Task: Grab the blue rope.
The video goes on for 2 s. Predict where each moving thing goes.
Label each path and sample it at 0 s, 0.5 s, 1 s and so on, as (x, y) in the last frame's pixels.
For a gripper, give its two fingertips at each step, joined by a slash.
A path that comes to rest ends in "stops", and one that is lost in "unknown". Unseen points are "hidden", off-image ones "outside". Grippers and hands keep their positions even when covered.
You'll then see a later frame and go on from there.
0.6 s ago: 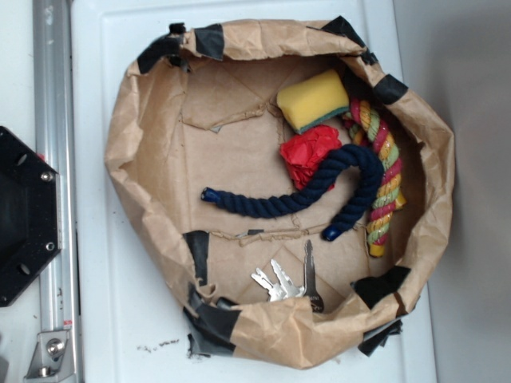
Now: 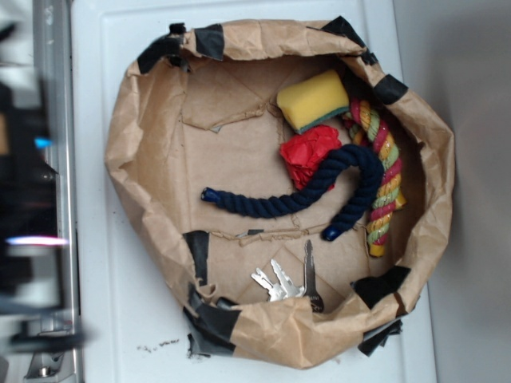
dark blue rope: (316, 190) (316, 190) (316, 190) (314, 194) (310, 200)
black robot gripper: outside (165, 211)/(246, 203) (260, 178)/(339, 170) (289, 190)/(364, 179) (301, 215)/(370, 203)

